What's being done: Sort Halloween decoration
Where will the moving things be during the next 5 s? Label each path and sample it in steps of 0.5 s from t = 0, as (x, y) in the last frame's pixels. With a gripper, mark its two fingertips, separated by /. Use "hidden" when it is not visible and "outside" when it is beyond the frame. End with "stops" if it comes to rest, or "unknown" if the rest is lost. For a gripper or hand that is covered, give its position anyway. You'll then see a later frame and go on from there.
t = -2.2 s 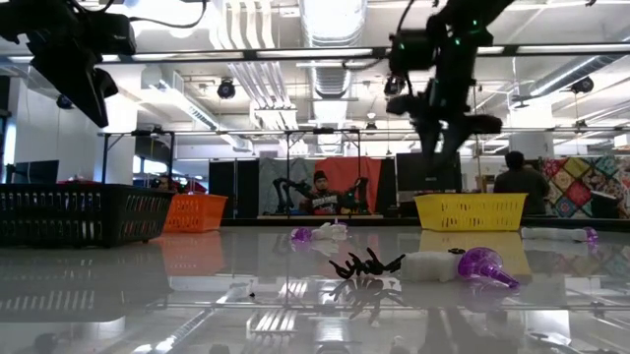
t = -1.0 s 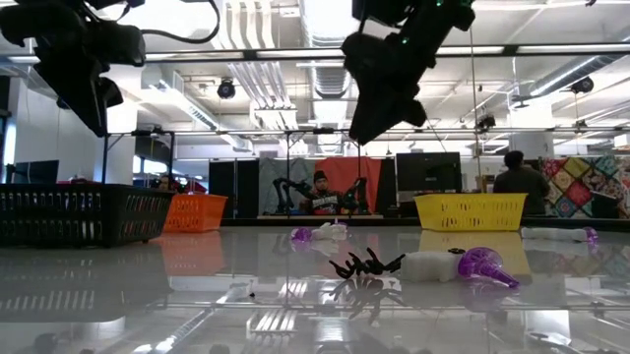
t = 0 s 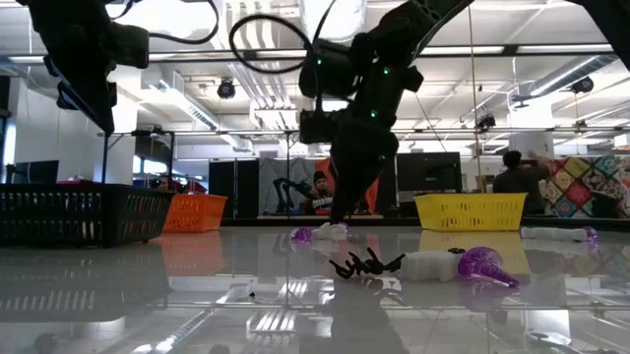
white plastic bone: (329, 232) (329, 232) (327, 230) (289, 192) (243, 147) (210, 109) (182, 85) (143, 97) (119, 120) hidden hidden
robot's left gripper: (108, 129)/(107, 122) (109, 129)/(106, 122) (109, 129)/(106, 122) (114, 128)/(111, 123) (115, 128)/(111, 123) (127, 120)/(125, 116) (126, 111)/(124, 107) (125, 108)/(122, 103) (120, 107)/(117, 102) stops
robot's right gripper: (335, 226)/(333, 226) (332, 237)/(331, 237) (328, 231)/(328, 231) (294, 188)/(294, 188) (250, 147)/(250, 147) (214, 112)/(214, 112) (189, 81)/(189, 81) (141, 98)/(142, 99) (133, 130)/(133, 131) (134, 136)/(143, 148) (240, 153)/(252, 160)

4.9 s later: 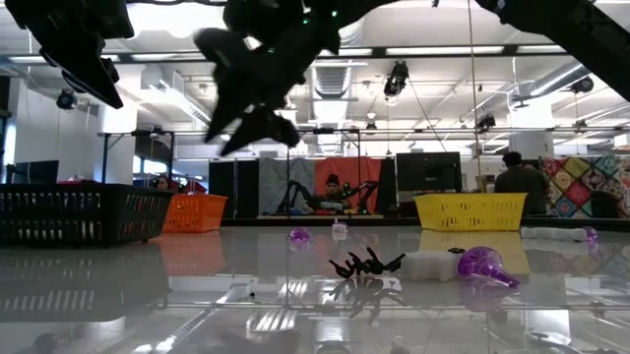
translucent purple ornament: (337, 226) (337, 226) (337, 226) (325, 228) (325, 228) (324, 228) (322, 229) (324, 228) (341, 189) (396, 173) (447, 186)
robot's right gripper: (211, 144)/(223, 155) (306, 189)/(315, 190) (338, 213)/(346, 213) (328, 221)/(337, 222) (318, 219)/(327, 220) (319, 221)/(326, 223) (318, 227)/(322, 228) (321, 227)/(321, 227) (338, 191)/(338, 191) (395, 163)/(396, 163) (454, 186)/(454, 186)

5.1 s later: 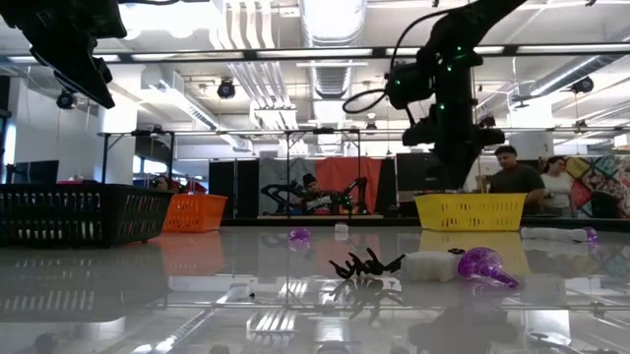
robot's left gripper: (110, 106)/(106, 101) (110, 106)/(107, 101) (108, 98)/(105, 91) (68, 101)/(62, 90) outside outside outside outside outside outside outside
robot's right gripper: (459, 190)/(460, 190) (459, 193)/(465, 192) (437, 178)/(448, 178) (420, 160)/(430, 160) (422, 160)/(431, 160) (427, 161)/(434, 160) (430, 161)/(437, 161) (432, 161)/(439, 160) stops

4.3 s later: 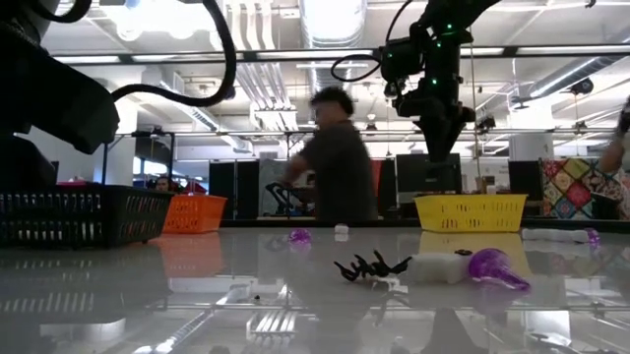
robot's left gripper: outside outside outside (60, 140)/(60, 140) (54, 166)/(54, 166) (52, 180)/(47, 179) (88, 150)/(82, 148) (86, 153)/(80, 152) (85, 151)/(79, 150) (81, 148)/(75, 147) (78, 148)/(71, 146)
robot's right gripper: (436, 161)/(443, 160) (436, 161)/(443, 160) (436, 161)/(443, 160) (438, 162)/(444, 161) (439, 162)/(446, 162) (438, 162)/(446, 162) (426, 159)/(437, 161) (431, 150)/(444, 153) (489, 181)/(501, 179) (546, 208)/(551, 204) (529, 212)/(534, 210)

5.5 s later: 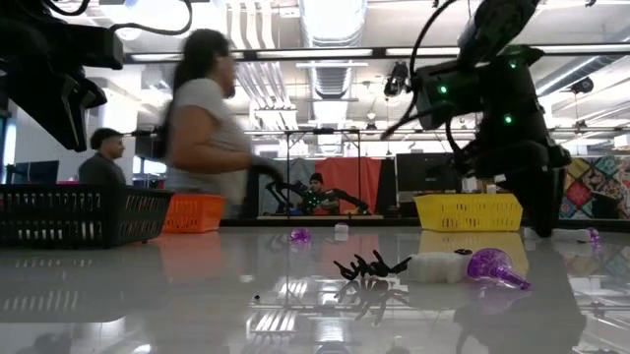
white plastic bone: (540, 233) (543, 233) (540, 233) (451, 189) (319, 121) (227, 116) (186, 131) (144, 146) hidden hidden hidden
robot's left gripper: (78, 148)/(71, 146) (78, 148)/(72, 146) (78, 144)/(72, 142) (85, 131)/(80, 127) (126, 102)/(121, 98) (130, 91)/(127, 85) (128, 92)/(124, 87) (127, 93)/(124, 87) (127, 93)/(124, 87) (127, 93)/(124, 87) (118, 99)/(115, 93)
robot's right gripper: (554, 236)/(558, 232) (559, 247)/(562, 245) (556, 239)/(556, 239) (455, 192)/(455, 192) (323, 126)/(323, 126) (232, 118)/(233, 119) (164, 124)/(165, 125) (150, 149)/(150, 149) (141, 141)/(146, 147) (183, 150)/(196, 162) (311, 159)/(322, 161)

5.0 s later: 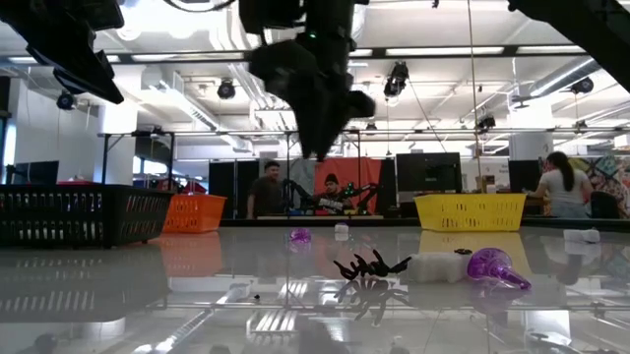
small purple decoration: (300, 236) (300, 236) (300, 236) (300, 236) (303, 237) (330, 196) (389, 183) (452, 191) hidden hidden hidden
robot's left gripper: (118, 99)/(115, 93) (115, 99)/(111, 93) (115, 99)/(111, 93) (114, 99)/(110, 92) (114, 99)/(110, 92) (112, 100)/(108, 94) (109, 102)/(104, 96) (108, 102)/(104, 96) (116, 95)/(113, 88) (116, 101)/(113, 95) (108, 109)/(105, 102)
robot's right gripper: (311, 159)/(322, 161) (327, 183)/(335, 184) (298, 208)/(305, 209) (302, 243)/(308, 243) (305, 241)/(305, 241) (329, 193)/(329, 193) (391, 175)/(391, 175) (448, 183)/(448, 183) (481, 200)/(481, 200) (476, 199)/(478, 198) (461, 185)/(468, 183)

